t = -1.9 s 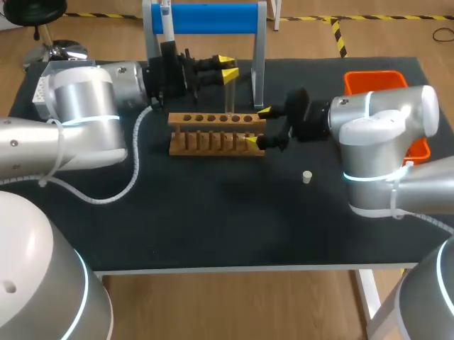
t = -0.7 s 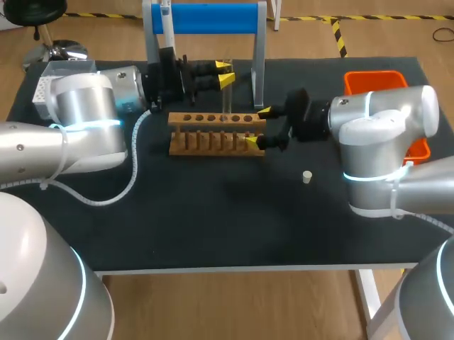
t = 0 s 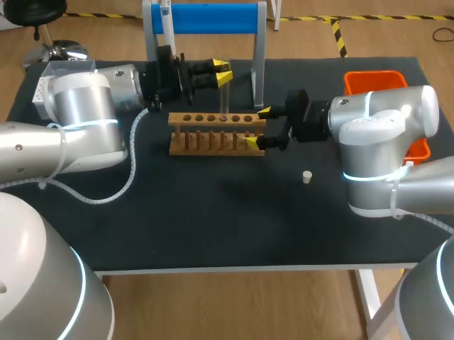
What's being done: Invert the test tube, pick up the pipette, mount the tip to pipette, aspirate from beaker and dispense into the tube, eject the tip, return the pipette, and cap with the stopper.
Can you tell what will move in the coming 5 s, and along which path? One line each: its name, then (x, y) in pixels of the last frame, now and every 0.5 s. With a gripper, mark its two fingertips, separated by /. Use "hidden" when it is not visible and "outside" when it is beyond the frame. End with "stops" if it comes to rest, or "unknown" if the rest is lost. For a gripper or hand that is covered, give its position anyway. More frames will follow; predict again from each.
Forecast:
glass test tube: (225, 91) (225, 94) (224, 97) (224, 100) (224, 103) (223, 107) stops
robot's left gripper: (230, 66)/(232, 72) (231, 70)/(233, 76) (232, 77)/(233, 83) (231, 80)/(232, 86) (230, 84)/(232, 89) (229, 88)/(231, 93) (229, 90)/(230, 96) (229, 91)/(232, 102) (205, 82)/(213, 106) (168, 94)/(180, 120) (142, 94)/(159, 117)

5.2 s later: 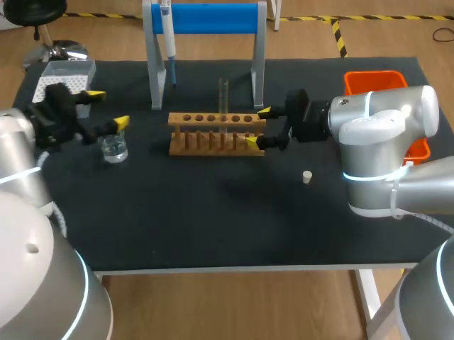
robot's left gripper: (104, 96)/(126, 117) (36, 102)/(66, 116) (26, 95)/(59, 102) (29, 90)/(62, 94) (35, 86)/(68, 88) (44, 79)/(73, 83) (50, 77)/(72, 80) (55, 77)/(70, 78) stops

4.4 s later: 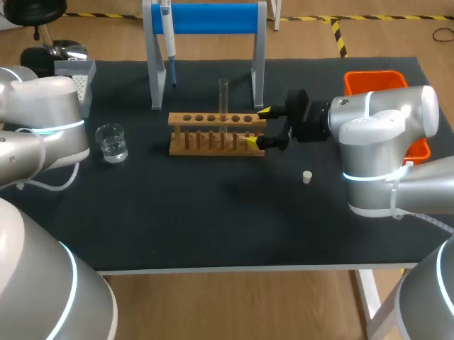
translucent blue pipette tip: hidden hidden hidden hidden hidden hidden hidden hidden (97, 64) (125, 75) (144, 82)
robot's left gripper: (57, 76)/(69, 78) (58, 77)/(69, 78) (59, 76)/(70, 77) (63, 77)/(66, 78) (63, 77)/(65, 77) (61, 70)/(64, 70) (58, 62)/(61, 62) (57, 53)/(60, 53) (97, 50)/(99, 51) (119, 63)/(121, 64) (111, 63)/(112, 65)

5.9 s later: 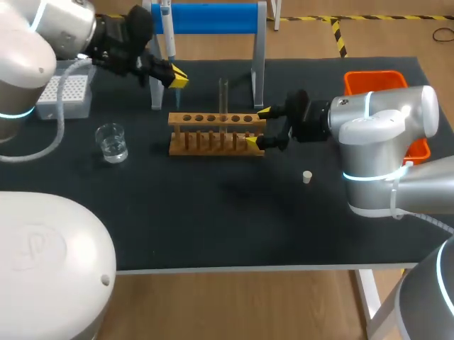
translucent blue pipette tip: (178, 94) (195, 98) (212, 102) (228, 106) stops
robot's left gripper: (186, 80)/(186, 82) (218, 89)/(219, 91) (235, 94)/(235, 96) (238, 95)/(238, 97) stops
robot's right gripper: (245, 141)/(255, 118) (245, 141)/(255, 118) (245, 141)/(255, 118) (245, 141)/(255, 118) (254, 141)/(262, 114) (271, 145)/(269, 113) (278, 136)/(268, 108) (257, 133)/(246, 106) (248, 131)/(237, 104) (243, 131)/(232, 103) (233, 127)/(223, 100)

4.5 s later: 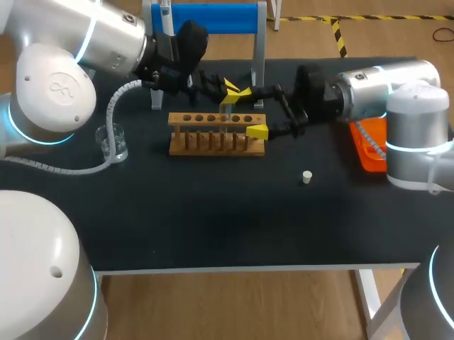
translucent blue pipette tip: (229, 107) (229, 107) (229, 107) (229, 107) (230, 107) (250, 113) (296, 127) (331, 139) (350, 148) (354, 150) (355, 151)
robot's left gripper: (239, 95)/(239, 97) (239, 95)/(239, 97) (239, 95)/(239, 97) (239, 95)/(239, 97) (239, 95)/(240, 97) (236, 86)/(242, 106) (235, 82)/(243, 111) (235, 82)/(243, 111) (235, 82)/(243, 111) (235, 82)/(243, 111) (224, 78)/(234, 106)
robot's right gripper: (243, 131)/(232, 103) (233, 127)/(223, 100) (224, 122)/(217, 103) (218, 117)/(216, 109) (217, 114)/(217, 112) (234, 119)/(234, 117) (284, 136)/(283, 134) (323, 146)/(322, 144) (337, 154)/(336, 152) stops

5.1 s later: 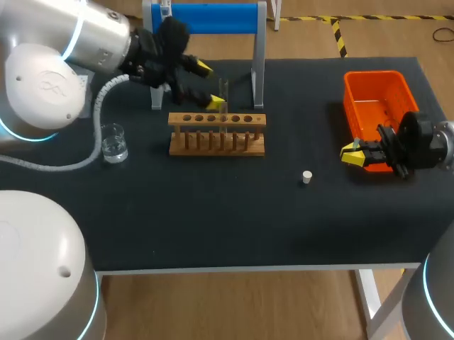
robot's left gripper: (213, 75)/(224, 102) (170, 65)/(188, 88) (153, 54)/(180, 71) (147, 44)/(179, 56) (141, 36)/(176, 45) (142, 33)/(178, 38) (153, 33)/(188, 33) (154, 32)/(183, 32) (158, 23)/(179, 24) (160, 19)/(177, 20) (159, 18)/(175, 19)

